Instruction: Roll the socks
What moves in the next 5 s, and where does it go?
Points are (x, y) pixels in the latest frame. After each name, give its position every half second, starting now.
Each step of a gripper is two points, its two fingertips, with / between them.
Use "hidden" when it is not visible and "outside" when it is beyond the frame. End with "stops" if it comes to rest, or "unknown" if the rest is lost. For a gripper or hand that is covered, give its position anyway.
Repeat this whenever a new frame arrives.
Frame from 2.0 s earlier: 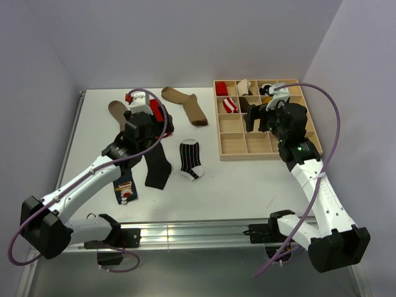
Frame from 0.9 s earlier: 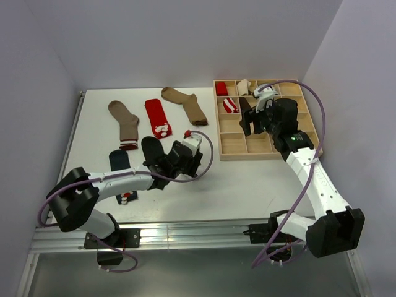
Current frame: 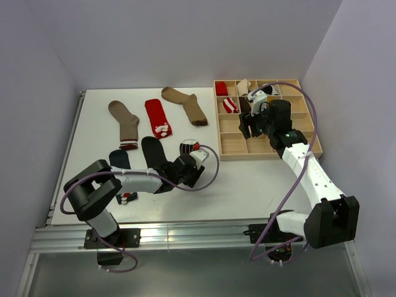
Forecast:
black and white striped sock: (191, 160) (191, 160) (191, 160) (193, 163) (196, 167) (197, 170) stops
robot's left gripper: (190, 171)/(198, 177) (189, 169)/(199, 176) (188, 172)/(196, 178) (192, 172)/(197, 176) (196, 177)/(198, 178) (197, 186)/(199, 187) (197, 188)/(200, 188) (196, 192)/(199, 192) (196, 192)/(198, 191) (196, 191)/(199, 191) (191, 189)/(199, 188)
robot's right gripper: (240, 127)/(252, 120) (240, 127)/(253, 120) (241, 128)/(252, 121) (241, 128)/(252, 122) (236, 136)/(243, 130) (229, 157)/(232, 150) (219, 179)/(220, 168) (208, 189)/(208, 175) (205, 196)/(203, 185) (202, 188)/(201, 187) (201, 186)/(201, 186)

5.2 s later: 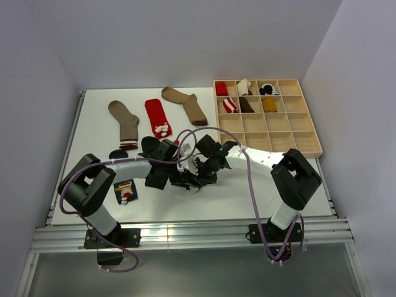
robot's left gripper: (190, 186)/(198, 185) (181, 181)/(190, 180) (184, 176)/(195, 178) (186, 178)/(196, 180) (192, 182)/(201, 186) (194, 183)/(201, 186) (198, 185)/(198, 185) (196, 184)/(196, 184) (196, 185)/(196, 185) (197, 189)/(197, 189) (197, 190)/(197, 190)
robot's right gripper: (202, 185)/(202, 185) (200, 183)/(200, 183) (205, 185)/(205, 185) (206, 186)/(206, 186) (206, 185)/(206, 185) (206, 185)/(206, 185) (206, 186)/(206, 185) (209, 173)/(211, 170) (220, 172)/(222, 165) (212, 184)/(211, 175) (205, 194)/(203, 185)

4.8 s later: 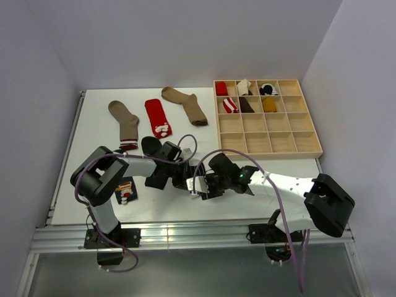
black and white striped sock: (197, 176) (197, 176) (197, 176) (197, 176) (199, 176) (200, 176) (201, 177) (202, 177) (202, 177) (202, 179) (203, 182)
robot's left gripper: (197, 190)/(197, 190) (196, 191)/(196, 191) (196, 191)/(196, 191) (193, 191)/(195, 190) (188, 181)/(190, 181) (191, 182)/(196, 182) (200, 180)/(206, 183) (199, 183)/(205, 186) (204, 186)/(204, 186) (206, 187)/(206, 187) (204, 190)/(204, 190)
robot's right gripper: (206, 193)/(204, 183) (204, 196)/(202, 188) (202, 194)/(200, 186) (202, 192)/(202, 190) (207, 189)/(206, 188) (207, 189)/(207, 188) (207, 189)/(208, 188) (208, 189)/(208, 188) (207, 190)/(209, 188) (207, 184)/(210, 180) (211, 179)/(214, 173)

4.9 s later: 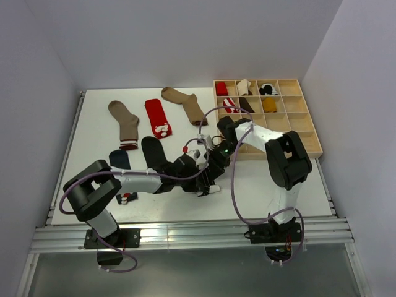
robot's left gripper: (204, 189)/(204, 189) (198, 194)/(198, 194) (199, 199)/(199, 199) (199, 199)/(199, 199) (198, 199)/(199, 199) (197, 198)/(199, 197) (193, 191)/(196, 189) (180, 180)/(185, 177) (192, 181)/(198, 183) (200, 186)/(205, 190) (200, 191)/(205, 194)
robot's right gripper: (211, 179)/(214, 174) (218, 182)/(220, 174) (212, 196)/(211, 185) (206, 204)/(204, 194) (205, 204)/(203, 196) (204, 199)/(204, 197) (207, 198)/(207, 197) stops

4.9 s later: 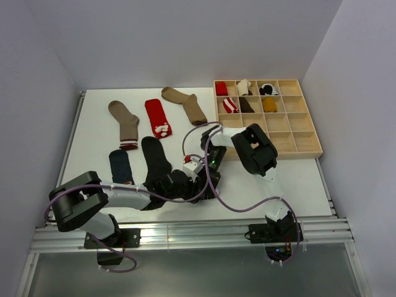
robot's left gripper: (200, 190)/(205, 194) (204, 192)/(204, 192) (207, 194)/(207, 194) (204, 195)/(204, 195) (200, 195)/(200, 195) (202, 199)/(202, 199) (201, 199)/(201, 199) (201, 199)/(201, 199) (200, 199)/(201, 199) (192, 191)/(195, 190) (183, 177)/(189, 176)
robot's right gripper: (209, 197)/(210, 196) (210, 197)/(211, 196) (209, 191)/(212, 188) (214, 180)/(216, 175) (222, 184)/(224, 176) (215, 200)/(212, 187) (211, 203)/(208, 191) (211, 204)/(209, 194) (208, 201)/(208, 198) (208, 195)/(207, 193) (207, 194)/(207, 193)

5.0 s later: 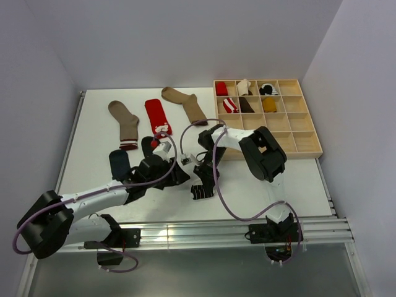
robot's left gripper: (184, 177)/(189, 176) (195, 183)/(201, 185) (200, 186)/(205, 190) (197, 187)/(203, 190) (199, 187)/(203, 189) (204, 189)/(204, 189) (204, 189)/(204, 189) (203, 189)/(203, 189) (205, 194)/(205, 194) stops
robot's right gripper: (207, 194)/(207, 193) (207, 194)/(207, 193) (207, 194)/(207, 193) (207, 194)/(208, 193) (208, 194)/(208, 194) (209, 194)/(212, 191) (215, 184)/(219, 181) (224, 182)/(227, 175) (224, 185)/(225, 174) (217, 201)/(215, 190) (214, 200)/(213, 195)

